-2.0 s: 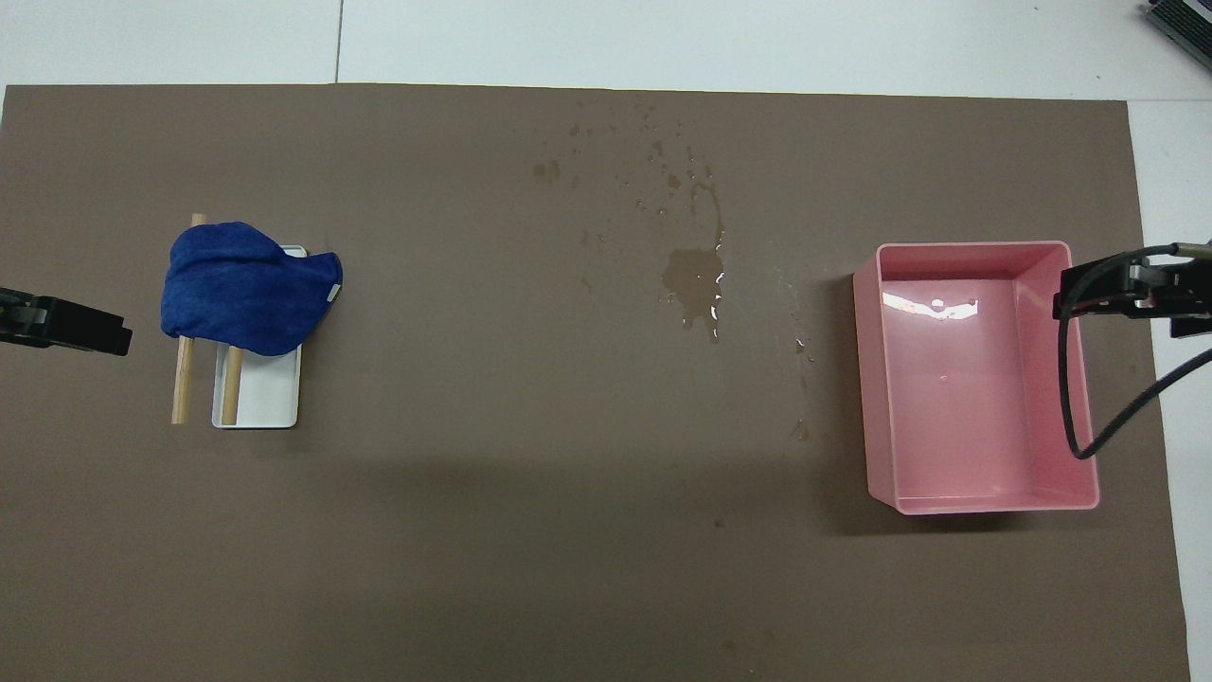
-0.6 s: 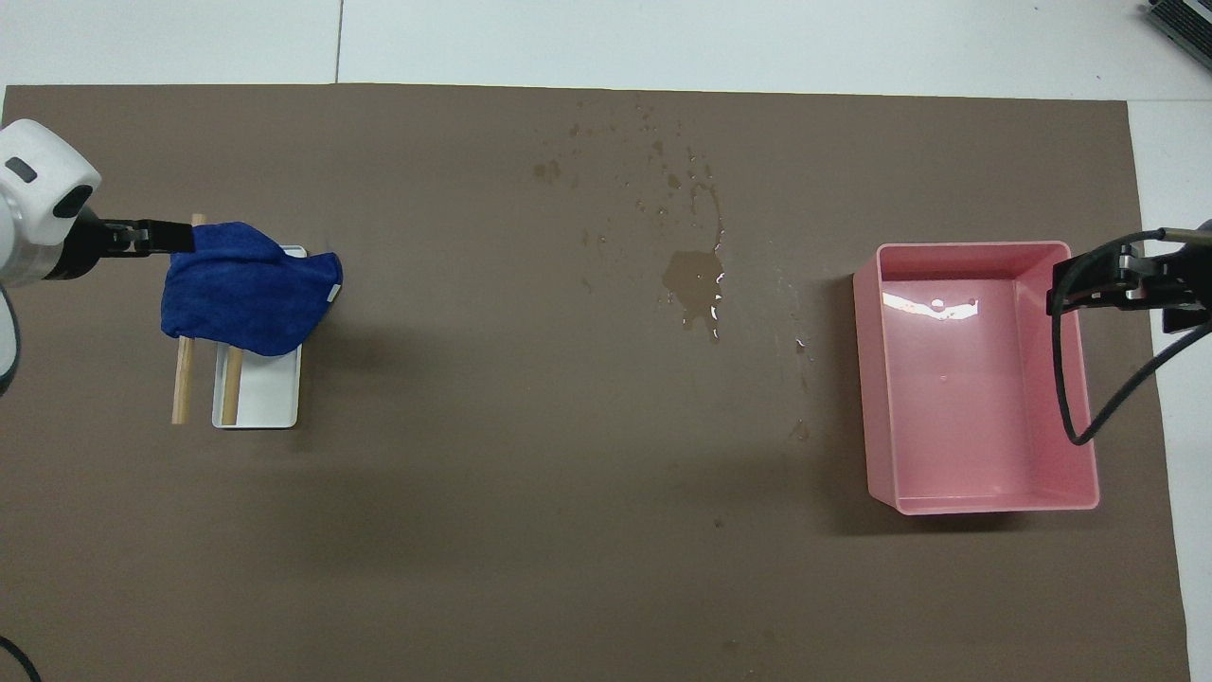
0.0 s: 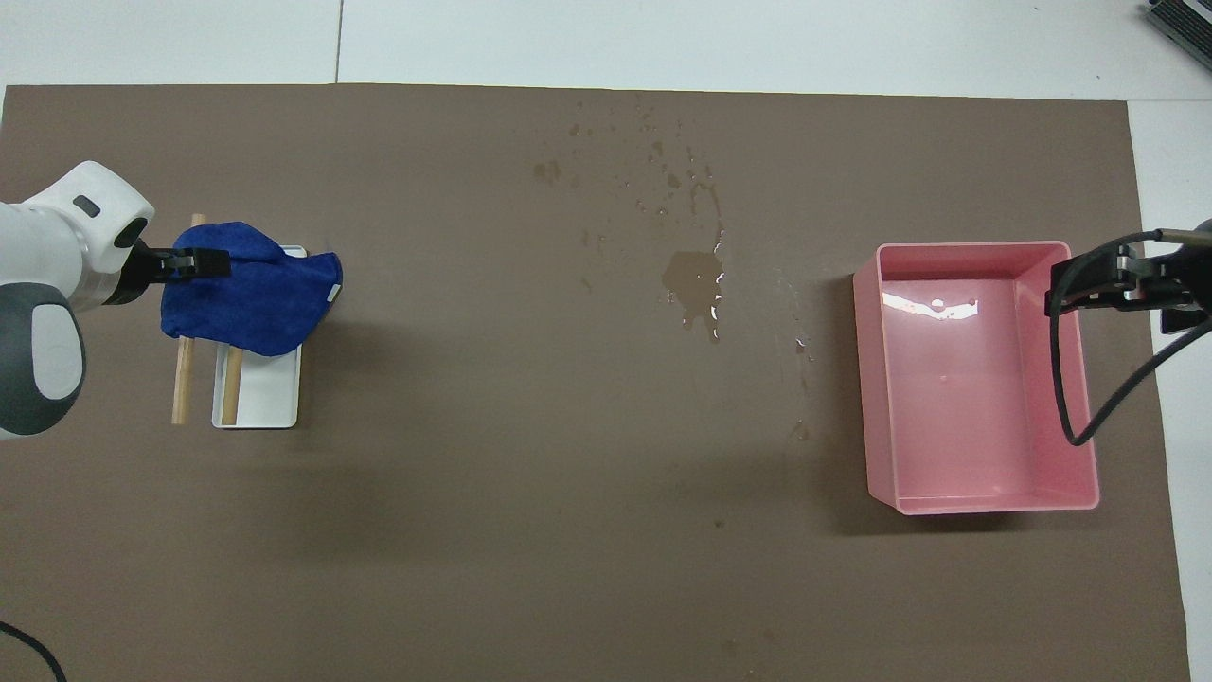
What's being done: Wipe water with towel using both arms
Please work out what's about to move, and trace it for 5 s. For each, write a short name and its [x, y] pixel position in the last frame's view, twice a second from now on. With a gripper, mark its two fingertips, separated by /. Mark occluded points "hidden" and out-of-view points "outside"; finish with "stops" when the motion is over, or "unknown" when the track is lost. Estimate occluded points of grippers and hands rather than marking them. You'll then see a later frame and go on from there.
blue towel: [246, 288] [246, 288] [238, 287] [221, 295] [331, 316] [472, 310] [541, 290] [580, 295] [588, 263] [604, 274] [598, 284]
robot's left gripper: [216, 266]/[142, 272] [206, 267]/[166, 271] [185, 265]/[175, 266] [166, 272]/[157, 274] [270, 282]/[263, 290] [423, 274]/[422, 285] [487, 255]/[489, 267] [533, 263]/[535, 274] [537, 230]/[541, 242] [569, 245]/[573, 258] [572, 277]/[575, 290]
robot's right gripper: [1163, 320]/[1054, 304] [1163, 320]/[1053, 305] [1162, 320]/[1052, 305] [1161, 320]/[1051, 305] [1158, 320]/[1049, 305] [1097, 329]/[993, 304] [951, 333]/[866, 275] [765, 298]/[722, 195] [669, 317]/[653, 206] [618, 335]/[613, 227] [617, 304]/[620, 196]

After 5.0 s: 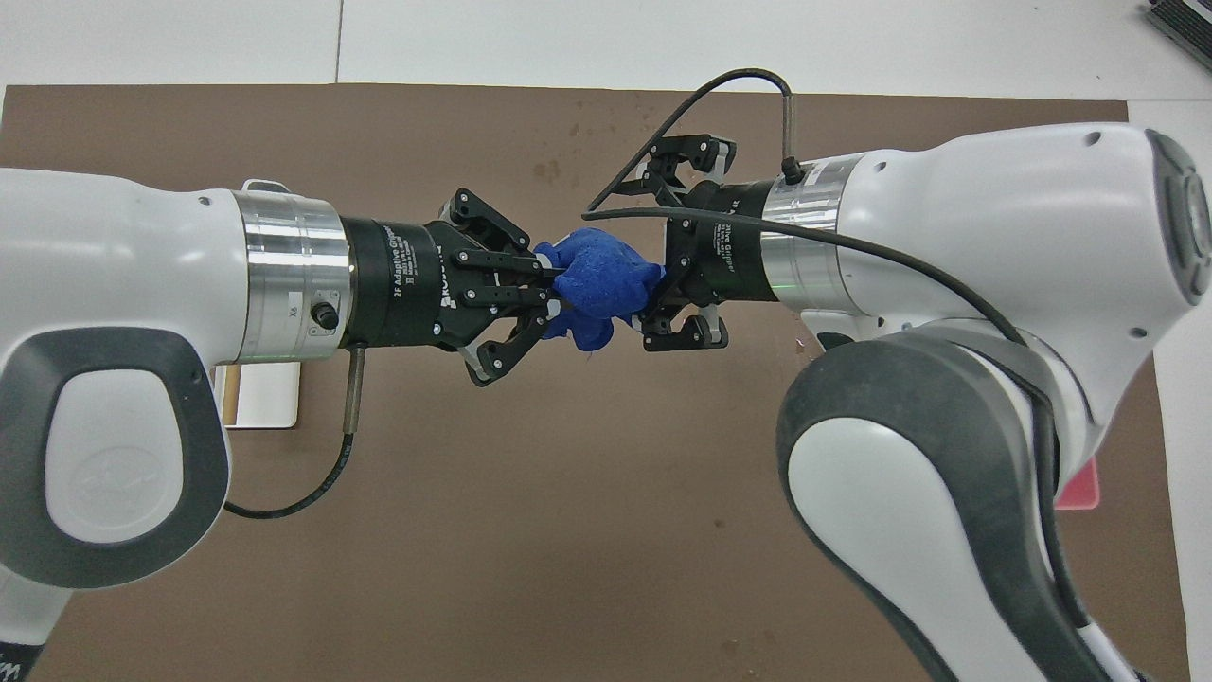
blue towel: [598, 284] [585, 273] [589, 271] [589, 260] [607, 236] [662, 192] [696, 174] [688, 194] [675, 235] [683, 291] [702, 341]
robot's left gripper: [572, 277]/[575, 290] [558, 240]/[562, 253] [563, 245]/[567, 258] [536, 217]/[558, 285] [382, 155]/[399, 265] [314, 205]/[260, 282] [224, 298]/[121, 314] [152, 319]/[44, 311] [164, 325]/[57, 315] [146, 323]/[39, 315] [161, 324]/[55, 314]
robot's right gripper: [617, 303]/[621, 195] [587, 293]/[588, 251] [590, 277]/[591, 262] [598, 269]/[598, 254] [626, 235]/[625, 221] [673, 187]/[670, 177] [720, 160]/[716, 151] [712, 183]/[709, 176] [679, 257]/[675, 250] [689, 312]/[685, 305] [710, 360]/[705, 353]

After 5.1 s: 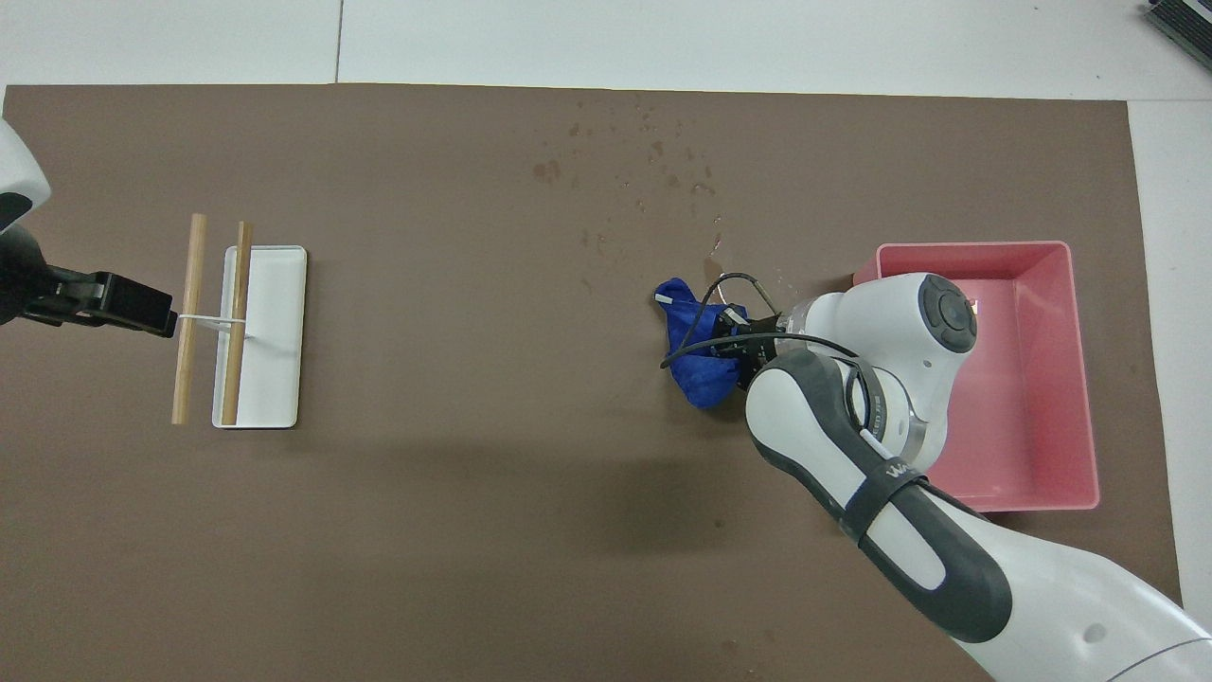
blue towel: [705, 347] [706, 327] [697, 211] [707, 167] [700, 200] [705, 271] [719, 346] [736, 384] [840, 382] [944, 382] [980, 405]
robot's right gripper: [712, 365]/[707, 357] [716, 331]/[712, 323] [714, 195]/[710, 186] [726, 144]/[722, 135] [714, 211]/[710, 204] [718, 293]/[713, 286] [734, 362]/[729, 355] [760, 391]/[754, 384] [854, 365]/[846, 357] [971, 369]/[960, 362] [1018, 389]/[1007, 386]

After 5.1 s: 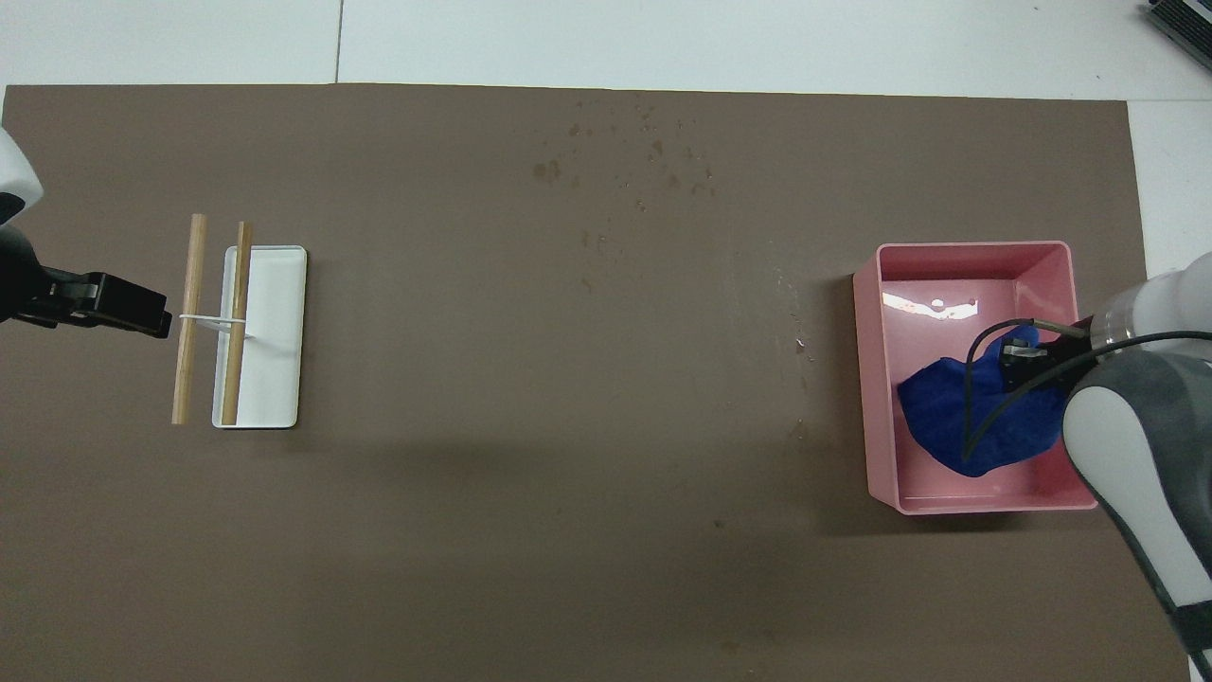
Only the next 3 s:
blue towel: [983, 407] [953, 415] [942, 428] stops
robot's right gripper: [1019, 390]/[1008, 387] [971, 400]/[961, 398] [989, 396]/[935, 384] [1080, 325]/[991, 305] [1152, 299]/[1049, 279] [1172, 334]/[1062, 322] [1171, 338]/[1060, 326]

